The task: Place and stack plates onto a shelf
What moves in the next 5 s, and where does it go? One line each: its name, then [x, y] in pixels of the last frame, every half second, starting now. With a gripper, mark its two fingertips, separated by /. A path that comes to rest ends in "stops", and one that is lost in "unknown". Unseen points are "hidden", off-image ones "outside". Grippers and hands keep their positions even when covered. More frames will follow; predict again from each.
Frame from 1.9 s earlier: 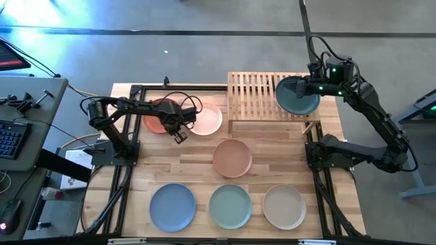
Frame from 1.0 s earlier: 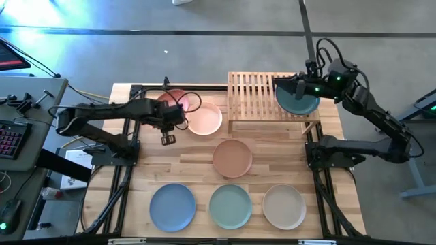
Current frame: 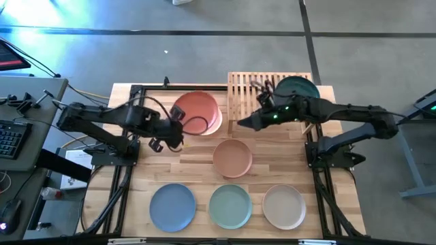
terracotta red plate: [196, 113] [199, 122] [203, 130] [207, 132] [208, 131] [210, 132] [211, 133] [211, 133] [216, 135] [226, 128] [245, 112]
robot's left gripper: [179, 129]/[179, 129] [182, 137]/[182, 137] [184, 143]/[184, 143] [190, 143]/[190, 143] [191, 143]/[191, 143] [193, 145]/[192, 146] [195, 147]/[194, 149] [196, 148]/[194, 152] [196, 145]/[194, 150] [193, 135]/[191, 141] [191, 123]/[190, 129]
robot's right gripper: [238, 123]/[239, 123] [229, 129]/[232, 129] [227, 131]/[229, 131] [228, 130]/[231, 130] [230, 128]/[230, 128] [231, 129]/[231, 129] [232, 129]/[232, 129] [232, 129]/[232, 129] [236, 132]/[236, 132] [246, 126]/[246, 126] [265, 109]/[265, 109]

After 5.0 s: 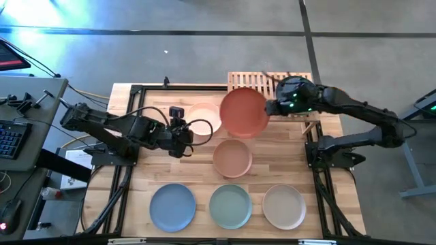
terracotta red plate: [245, 112] [270, 99] [281, 96] [291, 93] [301, 89] [300, 90] [299, 93] stops
robot's left gripper: [191, 123]/[190, 129] [189, 112]/[189, 118] [185, 102]/[187, 108] [181, 94]/[183, 100] [180, 93]/[182, 98] [180, 93]/[182, 98] [180, 93]/[182, 98] [180, 93]/[182, 98] [181, 95]/[183, 100] [184, 109]/[186, 114] [180, 128]/[181, 133]
robot's right gripper: [265, 109]/[265, 109] [291, 100]/[291, 100] [306, 96]/[306, 96] [314, 95]/[314, 95] [319, 99]/[319, 99] [317, 100]/[317, 100] [318, 101]/[318, 102] [316, 100]/[319, 103] [310, 103]/[316, 107] [301, 104]/[306, 108] [285, 89]/[287, 91]

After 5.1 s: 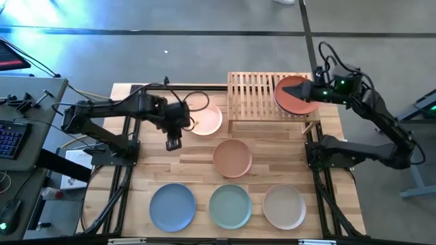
blue plate: [172, 207] [172, 207] [172, 207] [172, 207] [172, 207] [173, 207] [174, 207] [177, 206] [187, 191] [202, 163] [201, 142]
robot's left gripper: [181, 131]/[181, 136] [173, 150]/[173, 155] [174, 163]/[173, 168] [180, 174]/[179, 180] [179, 180]/[179, 185] [179, 182]/[178, 187] [178, 184]/[178, 186] [178, 185]/[178, 185] [184, 170]/[184, 170] [194, 140]/[194, 140] [191, 118]/[191, 118]
robot's right gripper: [282, 89]/[283, 90] [275, 108]/[274, 106] [275, 114]/[274, 111] [275, 116]/[274, 113] [275, 116]/[275, 114] [275, 117]/[275, 115] [275, 118]/[275, 115] [276, 120]/[276, 117] [271, 122]/[272, 119] [255, 118]/[254, 113] [241, 106]/[240, 100]

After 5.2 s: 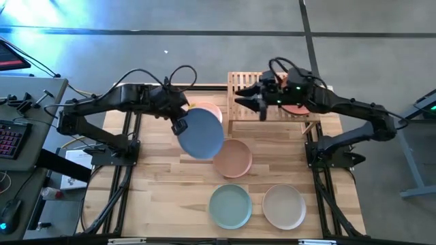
blue plate: [200, 133] [196, 131] [198, 133] [204, 130] [207, 129] [210, 129] [213, 131] [227, 126] [250, 113] [273, 99] [291, 90]
robot's left gripper: [187, 113]/[187, 113] [179, 114]/[180, 114] [183, 115]/[183, 115] [189, 113]/[189, 113] [192, 111]/[192, 111] [192, 112]/[193, 113] [193, 111]/[195, 115] [192, 113]/[194, 117] [192, 112]/[194, 116] [190, 105]/[192, 109] [189, 101]/[191, 104]
robot's right gripper: [235, 100]/[236, 94] [223, 109]/[226, 104] [218, 118]/[222, 112] [223, 120]/[228, 115] [224, 119]/[227, 117] [227, 118]/[227, 118] [229, 120]/[229, 120] [243, 117]/[243, 117] [277, 99]/[277, 99] [301, 86]/[301, 86] [307, 89]/[307, 89]

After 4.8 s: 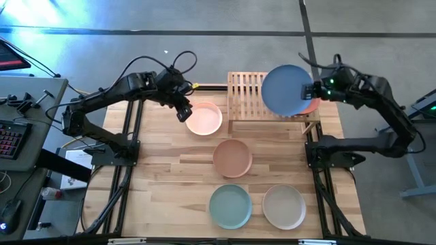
blue plate: [287, 91] [295, 90] [299, 91] stops
robot's left gripper: [189, 102]/[191, 106] [188, 100]/[191, 104] [191, 98]/[194, 101] [191, 98]/[194, 101] [191, 98]/[194, 101] [191, 98]/[194, 101] [185, 105]/[188, 108] [189, 121]/[190, 125] [195, 128]/[195, 132] [198, 132]/[197, 136] [196, 132]/[195, 136]
robot's right gripper: [309, 88]/[309, 88] [314, 97]/[314, 97] [314, 101]/[314, 101] [315, 100]/[316, 101] [315, 98]/[318, 101] [318, 100]/[322, 103] [297, 107]/[299, 108] [276, 113]/[278, 114] [263, 118]/[266, 118] stops

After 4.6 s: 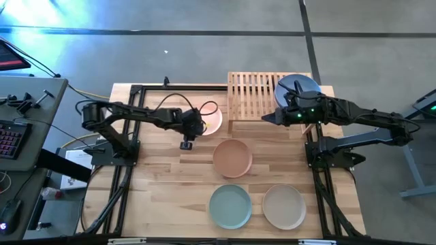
light pink plate: [204, 118] [201, 119] [198, 120] [203, 99] [208, 79] [221, 69] [227, 78] [227, 88] [228, 98] [229, 102] [229, 103]
robot's left gripper: [198, 133]/[197, 137] [196, 133]/[195, 136] [192, 137]/[192, 137] [189, 121]/[189, 121] [203, 101]/[203, 101] [218, 90]/[218, 90] [218, 98]/[218, 98] [217, 109]/[217, 109] [215, 117]/[215, 117] stops
robot's right gripper: [261, 118]/[264, 118] [262, 117]/[264, 117] [262, 115]/[264, 116] [259, 116]/[262, 117] [255, 104]/[257, 103] [258, 89]/[259, 86] [258, 86]/[259, 85] [249, 95]/[252, 94] [246, 102]/[249, 102] [248, 103]/[248, 103] [249, 105]/[249, 105]

